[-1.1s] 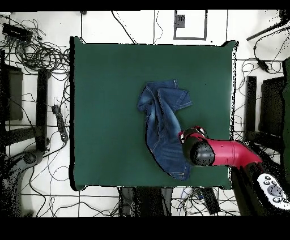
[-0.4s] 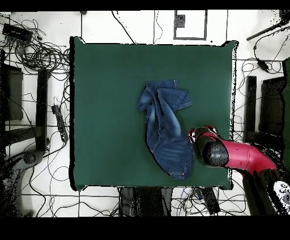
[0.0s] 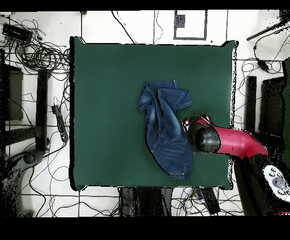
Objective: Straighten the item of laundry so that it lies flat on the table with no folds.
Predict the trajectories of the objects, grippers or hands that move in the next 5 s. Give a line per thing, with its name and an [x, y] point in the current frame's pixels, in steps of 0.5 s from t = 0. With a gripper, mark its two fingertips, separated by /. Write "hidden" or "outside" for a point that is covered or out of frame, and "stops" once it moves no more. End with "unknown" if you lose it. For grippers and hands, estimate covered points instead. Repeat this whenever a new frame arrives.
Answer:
gripper: [188, 118]/[197, 116] [180, 109]/[189, 107] [179, 105]/[187, 103] [181, 100]/[186, 99] [184, 97]/[184, 97] [184, 96]/[186, 96] [181, 94]/[190, 93] [181, 91]/[188, 89] [185, 88]/[185, 88] [187, 87]/[187, 87] [184, 85]/[193, 83]

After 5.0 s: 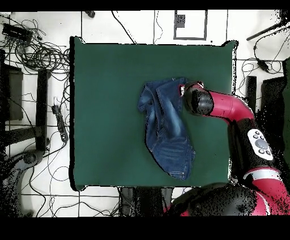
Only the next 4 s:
blue denim jeans: [167, 125] [167, 124] [167, 123] [168, 122] [168, 122] [168, 122] [169, 121] [170, 115] [171, 109]
gripper: [184, 85]/[193, 83] [181, 81]/[189, 79] [179, 78]/[188, 77] [182, 75]/[186, 74] [183, 73]/[183, 73] [184, 73]/[184, 73] [187, 71]/[187, 71] [186, 57]/[186, 57] [184, 45]/[184, 45]

